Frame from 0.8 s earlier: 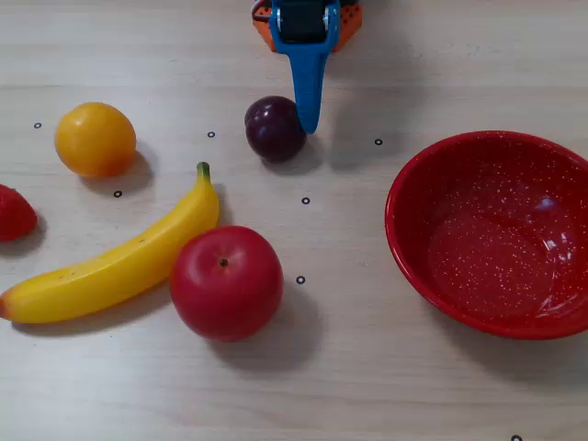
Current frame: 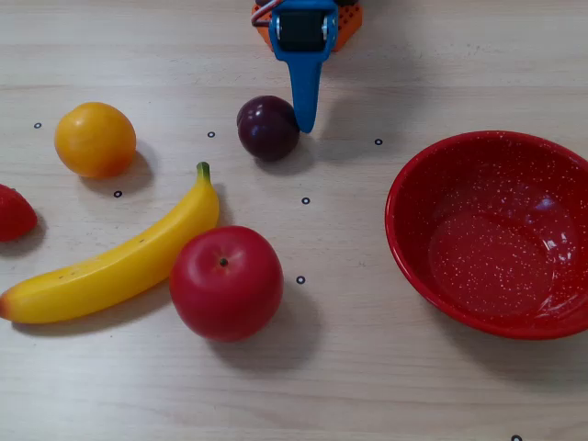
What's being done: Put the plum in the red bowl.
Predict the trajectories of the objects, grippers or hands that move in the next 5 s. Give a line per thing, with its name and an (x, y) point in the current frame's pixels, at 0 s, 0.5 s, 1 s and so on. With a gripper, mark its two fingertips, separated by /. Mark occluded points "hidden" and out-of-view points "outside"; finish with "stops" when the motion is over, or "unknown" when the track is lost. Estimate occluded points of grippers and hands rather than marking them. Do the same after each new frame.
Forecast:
dark purple plum: (268, 128) (271, 128) (274, 128) (277, 128) (277, 128) (277, 128) (277, 128) (276, 121) (275, 114) (271, 89) (432, 64)
blue robot gripper: (306, 131)/(305, 123) (293, 125)/(292, 117) (280, 118)/(280, 111) (266, 111)/(267, 106) (273, 130)/(269, 105) (280, 149)/(270, 105) (287, 168)/(271, 105) (285, 162)/(271, 103) (284, 156)/(271, 101) (277, 140)/(270, 83) (466, 111)/(413, 72)

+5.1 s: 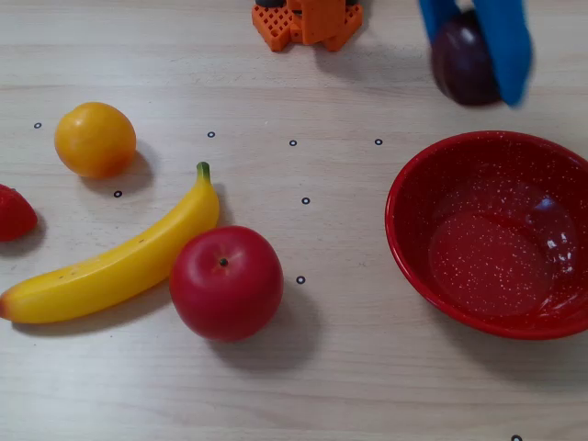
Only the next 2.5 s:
dark purple plum: (472, 59) (501, 149) (531, 238) (543, 251) (548, 250) (550, 259)
blue robot gripper: (514, 105)/(448, 70) (510, 121)/(463, 92) (507, 137)/(478, 115) (375, 73)/(365, 61) (281, 47)/(282, 42) (292, 109)/(292, 102)

